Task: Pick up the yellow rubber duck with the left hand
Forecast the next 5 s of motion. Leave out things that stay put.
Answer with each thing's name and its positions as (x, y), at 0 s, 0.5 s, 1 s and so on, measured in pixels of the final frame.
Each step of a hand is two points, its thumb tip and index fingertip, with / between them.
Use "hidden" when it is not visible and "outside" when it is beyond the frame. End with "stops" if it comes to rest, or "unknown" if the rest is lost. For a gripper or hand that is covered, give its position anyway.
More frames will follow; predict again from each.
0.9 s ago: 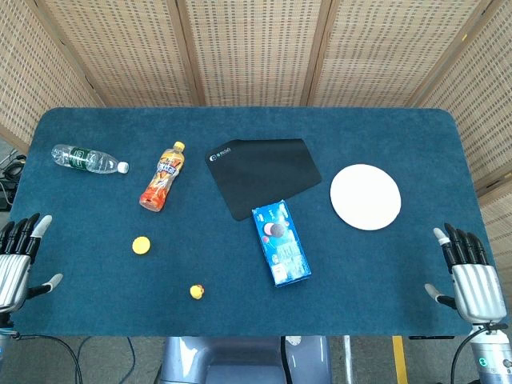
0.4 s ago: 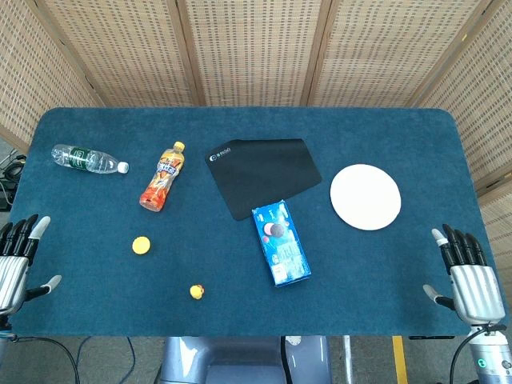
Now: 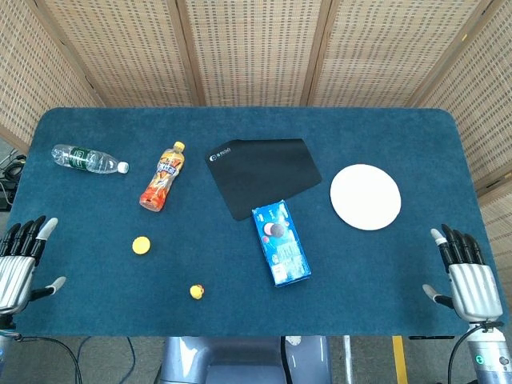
yellow rubber duck: (197, 292) (197, 292) (197, 292) (197, 292) (197, 292) (197, 292) (196, 293) (195, 291) (169, 269) (143, 250) (135, 245)
left robot hand: (64, 278)/(56, 219) (95, 285)/(100, 228) (145, 290)/(162, 264) (174, 292)/(190, 274) (186, 299)/(202, 282) (185, 299)/(201, 283) (188, 299)/(200, 285) (189, 296)/(198, 284) (164, 274)/(171, 261) (138, 256)/(144, 243) (131, 251)/(136, 238)
right robot hand: (424, 286)/(433, 230) (426, 286)/(437, 230) (429, 284)/(442, 228) (434, 282)/(448, 226) (435, 281)/(450, 225) (437, 281)/(453, 225) (437, 281)/(453, 225) (436, 282)/(452, 225) (435, 282)/(451, 225) stops

